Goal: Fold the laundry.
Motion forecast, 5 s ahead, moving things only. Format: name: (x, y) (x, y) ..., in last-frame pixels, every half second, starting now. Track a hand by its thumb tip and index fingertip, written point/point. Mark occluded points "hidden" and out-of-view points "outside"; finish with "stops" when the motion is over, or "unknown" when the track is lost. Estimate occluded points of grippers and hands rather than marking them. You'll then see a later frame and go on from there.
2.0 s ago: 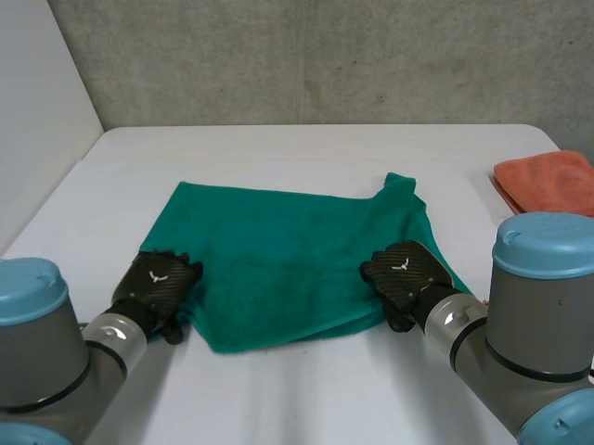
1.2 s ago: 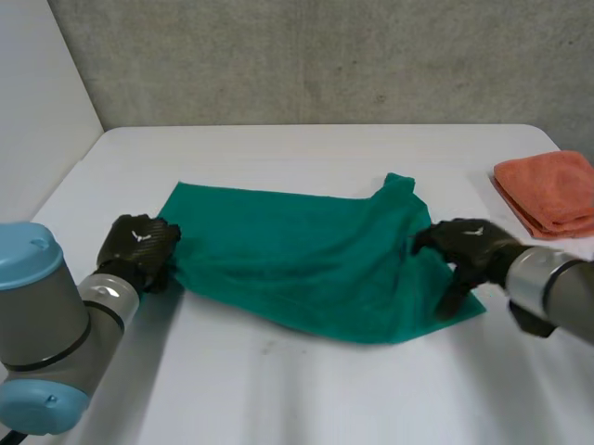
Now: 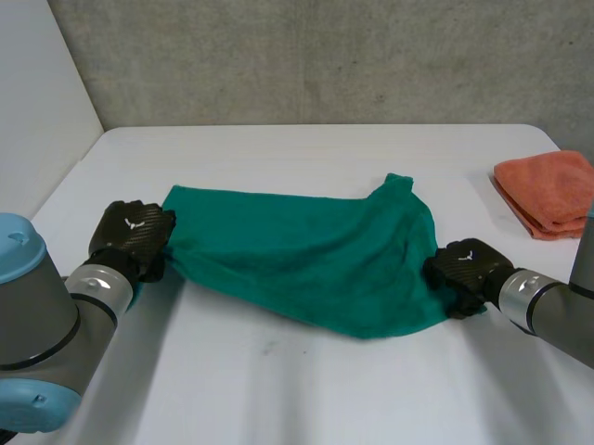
green towel: (309, 258) (316, 253) (313, 192) (299, 89) (287, 186) (289, 253) (289, 254) (294, 257) (307, 268) (318, 269) (324, 255)
left robot hand: (157, 273)/(171, 225) (150, 294)/(166, 246) (130, 223)/(145, 183) (105, 84)/(114, 56) (141, 221)/(155, 177) (137, 332)/(156, 269) (121, 337)/(138, 277) (116, 314)/(132, 270) (122, 291)/(144, 251) (136, 256)/(159, 215) (162, 199)/(177, 153)
right robot hand: (453, 312)/(429, 277) (498, 300)/(470, 270) (528, 212)/(503, 186) (532, 71)/(515, 53) (468, 210)/(453, 173) (473, 291)/(454, 255) (476, 292)/(457, 255) (482, 291)/(460, 254) (501, 289)/(471, 253) (506, 258)/(476, 214) (489, 183)/(471, 117)

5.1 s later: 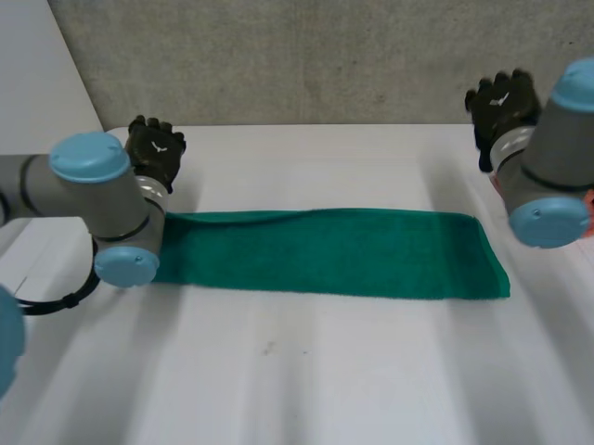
green towel: (325, 252) (325, 252) (327, 251) (331, 256) (300, 258) (279, 258) (280, 259) (326, 279) (304, 286) (297, 290) (297, 291)
left robot hand: (167, 188)/(181, 141) (158, 244)/(180, 188) (156, 265)/(179, 206) (146, 267)/(168, 200) (131, 268)/(151, 192) (150, 270)/(171, 194) (188, 274)/(215, 199) (187, 274)/(213, 195) (201, 244)/(218, 157) (256, 308)/(264, 225) (265, 292)/(282, 204)
right robot hand: (485, 168)/(470, 98) (485, 266)/(464, 206) (501, 291)/(481, 246) (478, 236)/(454, 198) (311, 260)/(269, 221) (277, 294)/(238, 255) (381, 290)/(362, 252) (406, 267)/(376, 226) (327, 303)/(278, 234) (336, 305)/(301, 236) (359, 299)/(323, 227)

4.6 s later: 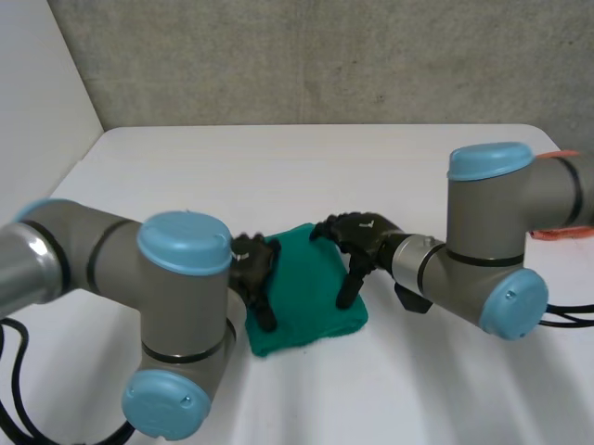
green towel: (297, 291) (297, 291) (297, 291) (297, 291) (294, 290) (291, 281) (324, 255) (409, 225) (476, 206) (520, 190) (564, 174)
left robot hand: (269, 326)/(275, 244) (264, 283)/(284, 194) (260, 258)/(289, 164) (257, 259)/(287, 164) (255, 263)/(286, 168) (255, 264)/(286, 169) (255, 265)/(286, 170) (256, 268)/(288, 173) (258, 273)/(289, 179) (258, 277)/(289, 185) (259, 282)/(290, 191)
right robot hand: (343, 303)/(313, 235) (363, 299)/(326, 225) (368, 308)/(327, 235) (349, 339)/(309, 276) (336, 339)/(298, 282) (330, 318)/(295, 271) (364, 281)/(335, 244) (446, 246)/(422, 213) (510, 230)/(490, 195) (550, 221)/(537, 181) (590, 213)/(584, 168)

